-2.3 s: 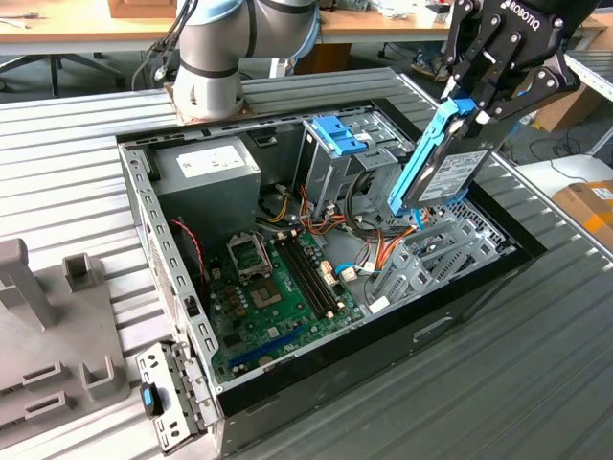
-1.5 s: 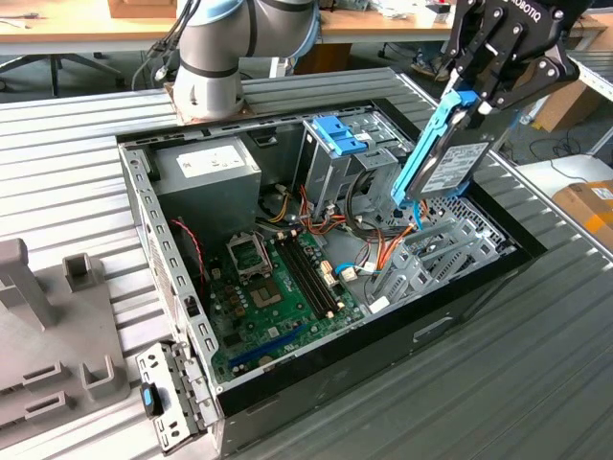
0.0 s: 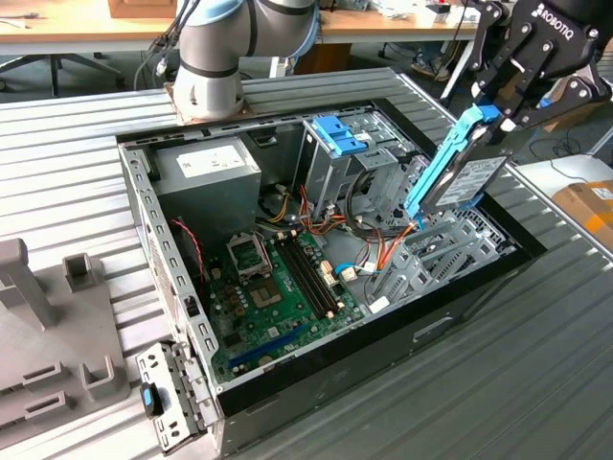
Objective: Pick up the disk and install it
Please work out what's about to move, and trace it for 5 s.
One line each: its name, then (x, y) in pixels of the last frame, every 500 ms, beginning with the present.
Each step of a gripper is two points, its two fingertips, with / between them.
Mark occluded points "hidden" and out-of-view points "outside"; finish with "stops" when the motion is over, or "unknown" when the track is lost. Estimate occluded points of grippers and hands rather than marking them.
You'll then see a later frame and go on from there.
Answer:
hard disk in blue caddy: (472, 158) (476, 164) (480, 169) (483, 174) (483, 178) (483, 181) (484, 185) (483, 189) (480, 193) (477, 196) (476, 198)
gripper: (473, 120)/(488, 139) (478, 127)/(493, 146) (479, 129)/(495, 149) (482, 134)/(498, 154) (489, 142)/(505, 162) (485, 145)/(502, 166) (483, 146)/(501, 166) (483, 151)/(501, 172) (480, 156)/(497, 176) (477, 161)/(494, 181) (476, 162)/(493, 182)

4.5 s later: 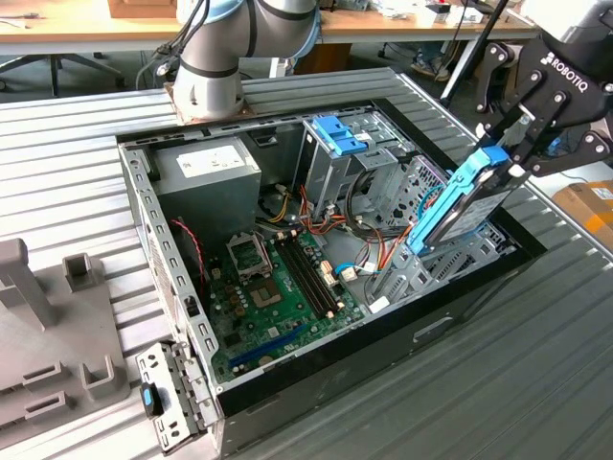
hard disk in blue caddy: (477, 196) (476, 198) (474, 199) (471, 202) (469, 205) (464, 209) (459, 215) (455, 218) (450, 223) (438, 238) (420, 260)
gripper: (477, 161)/(494, 181) (476, 162)/(493, 182) (475, 162)/(492, 182) (471, 168)/(488, 187) (468, 172)/(485, 192) (465, 178)/(481, 197) (461, 184)/(477, 203) (457, 189)/(473, 208) (452, 198)/(467, 216) (450, 199)/(466, 218) (447, 194)/(470, 222)

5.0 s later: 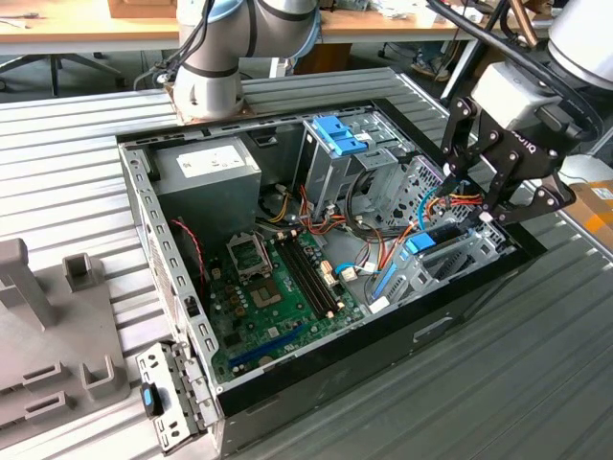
gripper: (447, 194)/(470, 222) (447, 194)/(470, 222) (449, 193)/(472, 221) (450, 192)/(473, 220) (451, 192)/(474, 220) (450, 191)/(473, 219) (451, 188)/(474, 215) (453, 187)/(477, 214) (464, 184)/(488, 210) (469, 183)/(494, 208) (470, 182)/(496, 205)

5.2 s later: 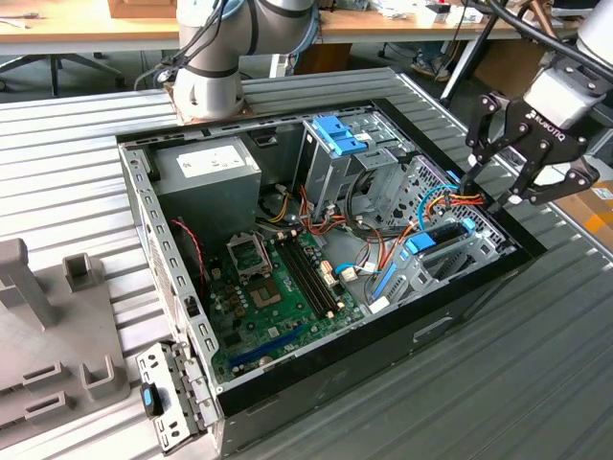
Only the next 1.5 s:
gripper: (471, 180)/(497, 204) (480, 177)/(506, 199) (484, 175)/(510, 197) (484, 176)/(511, 197)

